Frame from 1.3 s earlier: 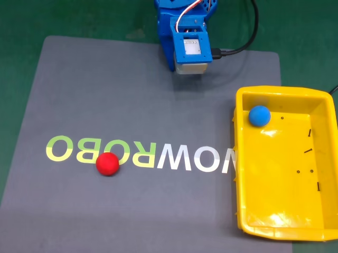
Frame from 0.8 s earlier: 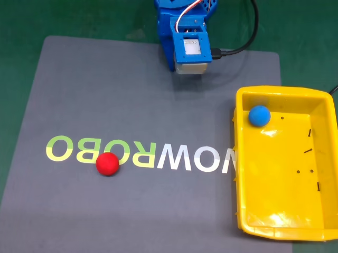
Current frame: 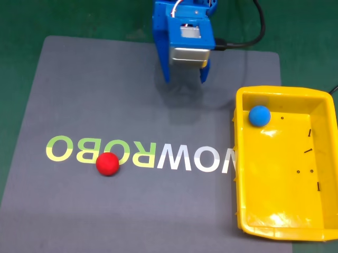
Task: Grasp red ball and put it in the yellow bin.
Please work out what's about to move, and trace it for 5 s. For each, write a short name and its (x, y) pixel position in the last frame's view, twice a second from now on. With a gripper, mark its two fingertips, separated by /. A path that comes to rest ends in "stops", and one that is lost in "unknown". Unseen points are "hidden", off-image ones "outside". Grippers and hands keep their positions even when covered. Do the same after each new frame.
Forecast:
red ball: (108, 164) (108, 164) (108, 164) (108, 164) (102, 164) (101, 165) (104, 167) (213, 148) (288, 125) (292, 140) (286, 162)
blue gripper: (167, 82)/(203, 83) (112, 117)/(154, 122) (92, 149)/(133, 153) (86, 163)/(126, 167) (86, 165)/(115, 169) (88, 166)/(111, 171) (92, 168)/(115, 172) (201, 154)/(225, 149) (277, 133)/(300, 122) (292, 129)/(319, 114) (276, 120)/(305, 106)

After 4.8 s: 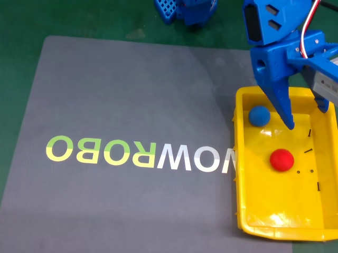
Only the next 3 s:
red ball: (282, 160) (293, 165) (304, 170) (308, 172) stops
blue gripper: (292, 129)/(324, 112) (253, 108)/(275, 97) (215, 87)/(226, 82) (188, 76)/(193, 75) (183, 72)/(188, 71) stops

